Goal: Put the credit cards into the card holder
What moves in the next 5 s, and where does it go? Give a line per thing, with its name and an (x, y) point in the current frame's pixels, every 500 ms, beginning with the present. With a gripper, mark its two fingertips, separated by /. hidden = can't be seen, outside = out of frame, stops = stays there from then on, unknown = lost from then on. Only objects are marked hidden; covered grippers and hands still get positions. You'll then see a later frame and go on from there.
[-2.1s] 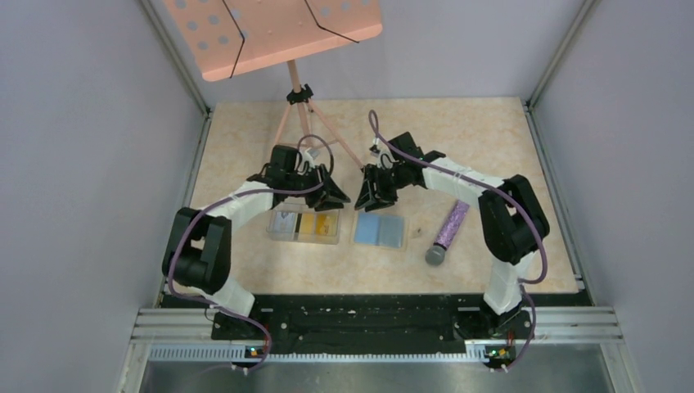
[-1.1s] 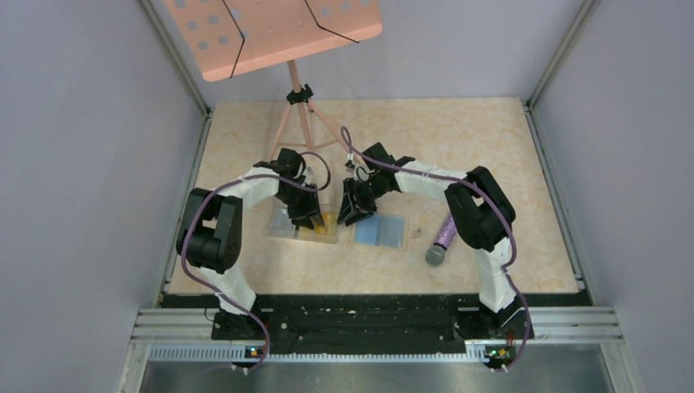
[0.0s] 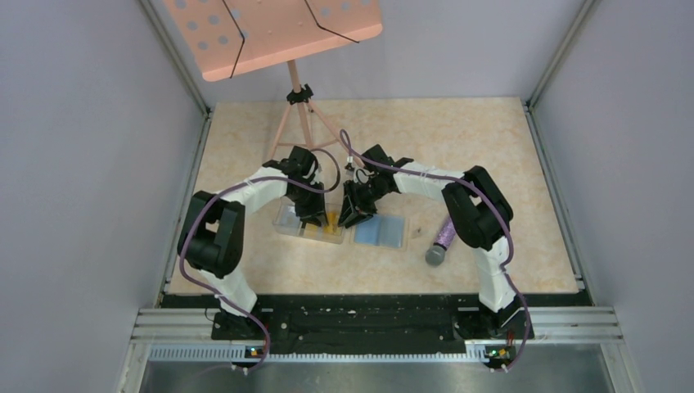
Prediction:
gold credit card: (330, 223) (330, 223) (331, 225) (332, 225) (330, 228) (329, 228) (335, 215) (357, 212) (371, 221) (374, 227) (377, 229)
silver credit card: (290, 217) (290, 217) (290, 221) (290, 222) (289, 233) stops
robot's left gripper: (321, 225)/(327, 223) (326, 228)/(326, 228) (325, 229)/(325, 229) (328, 227)/(329, 227) (337, 227)/(340, 226) (339, 228)/(339, 228) (332, 212)/(332, 212) (359, 209)/(359, 209) (369, 222)/(369, 222) (372, 225)/(372, 225) (374, 228)/(374, 228)
robot's right gripper: (339, 226)/(345, 227) (340, 226)/(344, 227) (340, 226)/(343, 227) (340, 227)/(344, 228) (341, 228)/(344, 229) (341, 228)/(344, 229) (343, 212)/(354, 213) (379, 223)/(388, 226) (396, 233)/(398, 233) (402, 235)/(402, 235) (402, 236)/(402, 236)

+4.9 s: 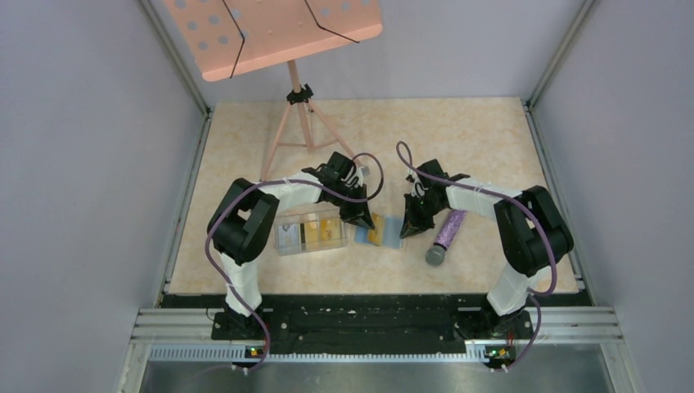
robot's left gripper: (374, 228)/(374, 228) (377, 227)/(377, 227) (377, 226)/(377, 226) (380, 225)/(380, 225) (381, 225)/(381, 225) (382, 226)/(382, 226) (376, 228)/(380, 227) (365, 225)/(376, 226) (376, 229)/(381, 229) (387, 231)/(394, 231) (375, 225)/(389, 227)

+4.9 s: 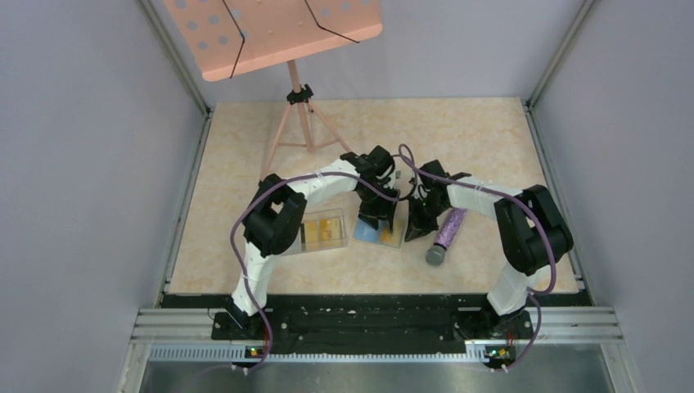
clear plastic card box: (310, 232) (310, 232) (310, 232) (310, 232) (310, 232) (310, 232) (310, 232) (314, 230) (324, 225) (330, 221) (330, 221)
blue open card holder: (378, 229) (380, 229) (382, 229) (387, 232) (389, 233) stops
gold credit card: (388, 231) (390, 231) (394, 231) (398, 234) (401, 235) stops
silver credit card: (288, 235) (288, 235) (288, 235) (288, 235) (288, 235) (288, 235) (288, 235) (292, 233) (302, 229) (308, 227) (309, 227)
robot's left gripper: (377, 228)/(391, 230) (358, 208)/(370, 205) (325, 206)/(337, 202) (309, 211)/(323, 207) (294, 222)/(308, 219) (271, 226)/(286, 222) (276, 237)/(279, 236) (289, 233)/(289, 233) (285, 224)/(294, 220) (281, 239)/(291, 233) (292, 235)/(299, 231)
robot's right gripper: (406, 240)/(406, 240) (386, 219)/(386, 219) (378, 229)/(378, 229) (386, 233)/(386, 233) (370, 213)/(371, 213) (331, 208)/(333, 207) (324, 221)/(326, 220) (323, 220)/(326, 220) (342, 217)/(345, 215) (340, 212)/(350, 207) (323, 225)/(331, 224)

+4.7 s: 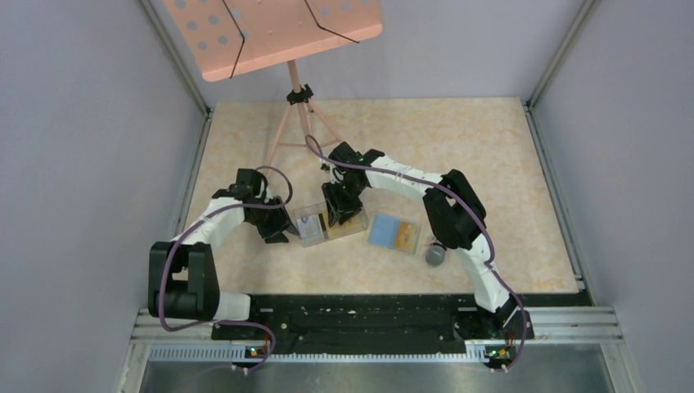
robot's left gripper: (288, 240)/(298, 233) (298, 232)/(299, 231) stops
robot's right gripper: (331, 225)/(340, 223) (321, 225)/(328, 224) (316, 228)/(324, 226) (315, 231)/(319, 230) (319, 230)/(319, 230) (318, 229)/(318, 229) (312, 226)/(313, 226) (311, 229)/(317, 227) (314, 233)/(325, 229) (316, 232)/(319, 231) (319, 231)/(319, 231)

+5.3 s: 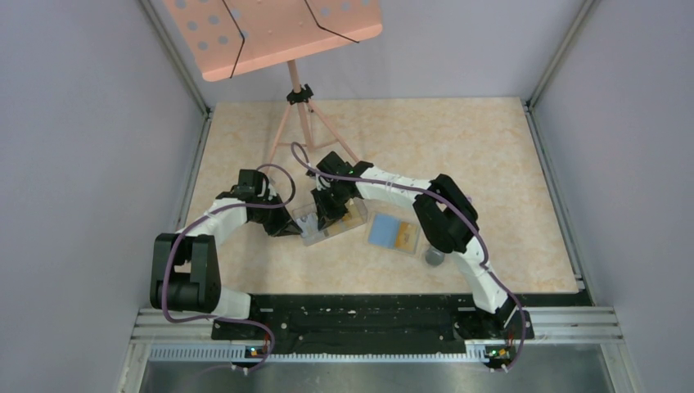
robot's right gripper: (318, 230)/(318, 230) (305, 229)/(305, 229) (302, 233)/(305, 233) (312, 232)/(313, 232) (320, 231)/(329, 228) (322, 226)/(329, 224) (319, 230)/(324, 228) (318, 230)/(318, 230) (317, 228)/(317, 228) (314, 221)/(315, 220) (315, 227)/(320, 225)

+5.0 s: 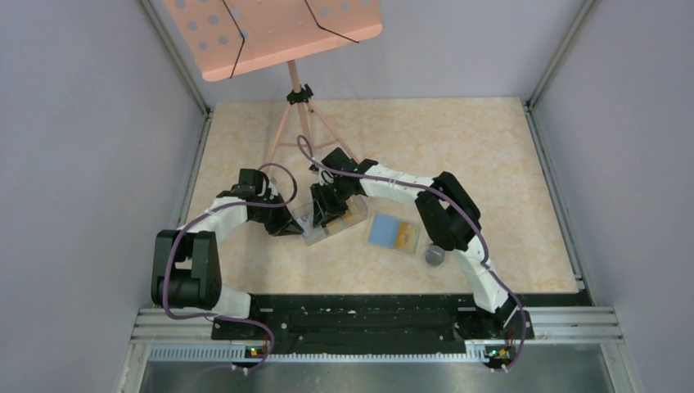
silver credit card: (309, 225) (309, 225) (310, 224) (309, 223) (311, 223) (311, 223) (307, 220) (317, 180) (320, 183) (324, 185) (326, 186)
robot's left gripper: (302, 232)/(302, 232) (302, 232)/(302, 232) (302, 232)/(303, 232) (302, 232)/(303, 232) (303, 232)/(303, 231) (303, 232)/(303, 231) (297, 234)/(301, 232) (298, 199)/(310, 193) (319, 184)/(319, 184) (323, 187)/(323, 187) (326, 189)/(326, 189)
robot's right gripper: (315, 226)/(321, 225) (318, 226)/(318, 226) (317, 226)/(317, 226) (313, 224)/(314, 224) (304, 230)/(305, 230) (309, 233)/(314, 232) (314, 230)/(314, 230) (325, 189)/(325, 189) (328, 190)/(328, 190) (330, 175)/(337, 179) (340, 164)/(342, 166)

